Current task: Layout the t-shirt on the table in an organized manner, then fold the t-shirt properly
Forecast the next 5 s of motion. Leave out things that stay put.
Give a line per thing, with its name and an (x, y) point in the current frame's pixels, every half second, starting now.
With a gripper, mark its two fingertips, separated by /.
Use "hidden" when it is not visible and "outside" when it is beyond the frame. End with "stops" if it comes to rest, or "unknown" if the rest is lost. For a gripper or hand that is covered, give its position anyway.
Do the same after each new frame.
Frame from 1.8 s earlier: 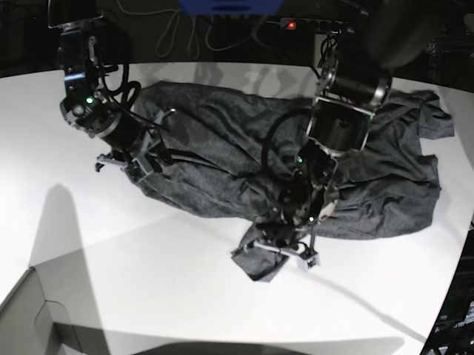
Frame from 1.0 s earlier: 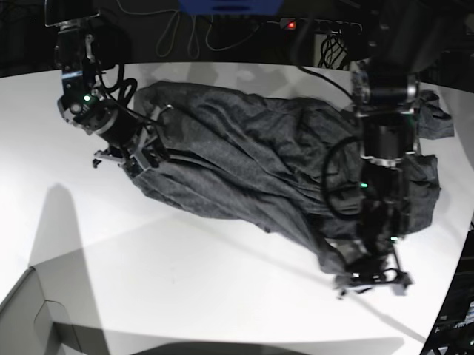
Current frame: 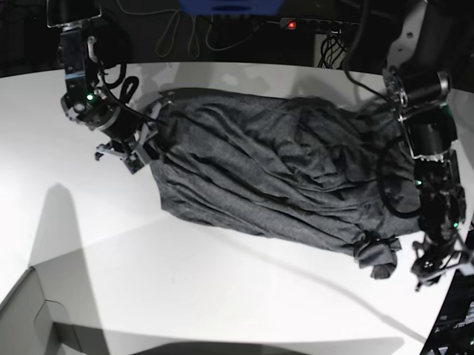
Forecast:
robot's left gripper: (431, 273)/(423, 287) (405, 249)/(399, 263) (393, 238)/(387, 252) (386, 246)/(377, 258) (391, 286)/(391, 287) (416, 300)/(415, 301) (375, 298)/(375, 298) (361, 282)/(352, 290) (408, 266)/(389, 287) (432, 245)/(413, 266) (441, 193)/(425, 214)
robot's right gripper: (167, 148)/(158, 154) (167, 148)/(158, 154) (166, 147)/(158, 153) (167, 140)/(158, 146) (161, 138)/(153, 144) (162, 138)/(153, 144) (161, 140)/(153, 146) (156, 138)/(148, 144) (157, 138)/(149, 144) (135, 201)/(126, 206) (188, 213)/(182, 217)

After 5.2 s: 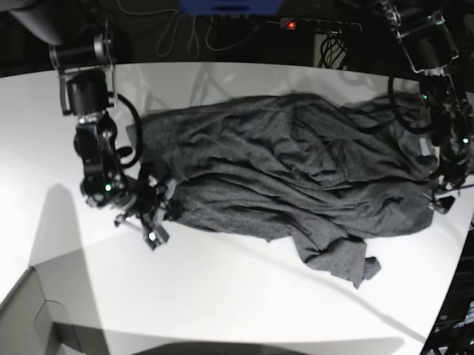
grey t-shirt: (298, 173) (290, 177) (276, 192) (276, 192) (275, 191) (270, 186) (265, 183) (265, 183) (266, 191) stops
robot's left gripper: (454, 191)/(439, 213) (455, 192)/(440, 215) (453, 192)/(439, 215) (422, 223)/(407, 246) (409, 224)/(396, 238) (420, 228)/(405, 240) (415, 276)/(398, 288) (426, 227)/(411, 241) (425, 200)/(410, 213) (428, 198)/(414, 212) (429, 199)/(415, 213)
robot's right gripper: (179, 212)/(178, 213) (148, 234)/(147, 234) (102, 267)/(101, 267) (136, 246)/(135, 246) (133, 209)/(132, 209) (128, 174)/(127, 175) (107, 182)/(106, 183) (118, 205)/(117, 206) (74, 247)/(73, 247) (118, 238)/(117, 238) (110, 247)/(96, 249)

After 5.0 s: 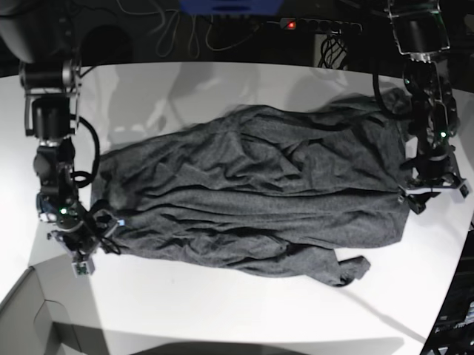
grey t-shirt: (266, 191) (266, 191) (266, 191) (259, 188) (247, 183) (241, 181) stops
robot's left gripper: (429, 199)/(415, 213) (429, 199)/(415, 212) (427, 201)/(412, 214) (451, 171)/(440, 186) (457, 156)/(447, 172) (429, 210)/(417, 225) (380, 238)/(380, 238) (386, 253)/(386, 253) (420, 290)/(412, 293) (395, 234)/(374, 241) (386, 245)/(368, 255)
robot's right gripper: (110, 247)/(96, 249) (113, 237)/(99, 241) (101, 213)/(84, 219) (115, 158)/(97, 162) (78, 137)/(61, 136) (88, 157)/(68, 158) (92, 150)/(72, 152) (79, 139)/(60, 140) (69, 138)/(50, 139) stops

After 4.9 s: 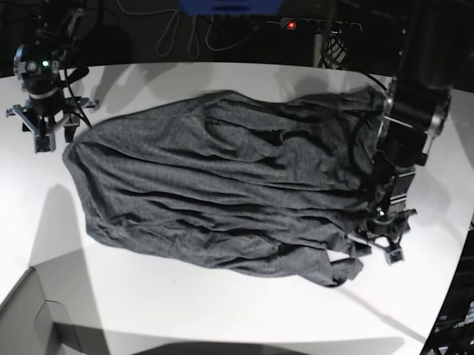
grey t-shirt: (241, 181) (241, 181) (241, 181) (244, 183) (272, 201) stops
robot's left gripper: (382, 241)/(361, 248) (391, 231)/(374, 240) (383, 231)/(381, 232) (389, 264)/(388, 264) (404, 314)/(403, 315) (411, 304)/(398, 311) (422, 267)/(406, 283) (394, 178)/(384, 192) (429, 152)/(417, 174) (410, 142)/(398, 164) (387, 149)/(387, 150)
robot's right gripper: (70, 138)/(51, 138) (69, 141)/(50, 142) (69, 140)/(50, 141) (66, 129)/(46, 131) (62, 136)/(41, 137) (62, 136)/(42, 138) (73, 165)/(53, 169) (132, 220)/(115, 228) (145, 227)/(129, 233) (156, 223)/(140, 228) (150, 226)/(134, 231)

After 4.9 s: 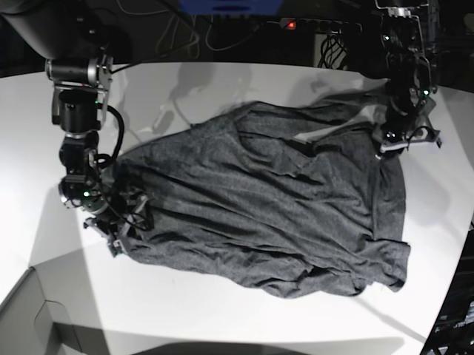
grey t-shirt: (272, 201) (273, 201) (274, 200) (274, 199) (265, 202) (259, 204) (257, 206) (257, 206) (256, 206) (255, 206) (250, 202)
robot's left gripper: (390, 150)/(384, 158) (396, 143)/(396, 143) (417, 144)/(417, 144) (426, 143)/(426, 143) (427, 143)/(427, 144) (426, 143)/(426, 144) (426, 143)/(425, 144) (421, 145)/(421, 146) (423, 153)/(423, 153) (423, 154)/(423, 154) (417, 154)/(417, 155)
robot's right gripper: (151, 224)/(136, 230) (153, 256)/(134, 260) (158, 245)/(140, 248) (139, 243)/(137, 243) (102, 275)/(100, 275) (87, 288)/(85, 287) (91, 285)/(80, 281) (76, 255)/(63, 251) (110, 211)/(94, 210) (112, 199)/(96, 197) (93, 185)/(91, 184)

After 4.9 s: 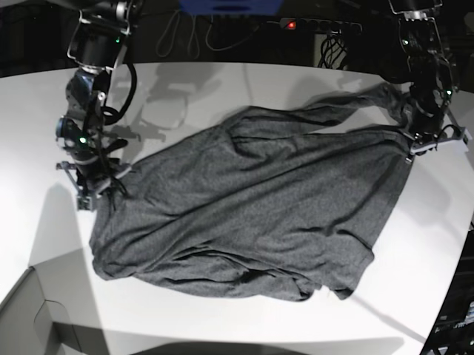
grey t-shirt: (253, 205) (241, 196) (231, 189) (225, 186) stops
robot's left gripper: (417, 154)/(416, 155) (418, 166)/(418, 167) (402, 171)/(402, 171) (395, 170)/(394, 170) (393, 164)/(393, 164) (394, 164)/(393, 165) (395, 172)/(394, 173) (399, 180)/(389, 192) (349, 231)/(338, 243) (372, 224)/(360, 234) (376, 226)/(364, 235)
robot's right gripper: (111, 190)/(104, 189) (71, 180)/(69, 180) (40, 156)/(38, 155) (42, 143)/(40, 143) (38, 145)/(36, 144) (41, 136)/(39, 135) (43, 139)/(34, 137) (39, 148)/(30, 146) (33, 174)/(24, 172) (89, 202)/(88, 202) (95, 228)/(94, 228)

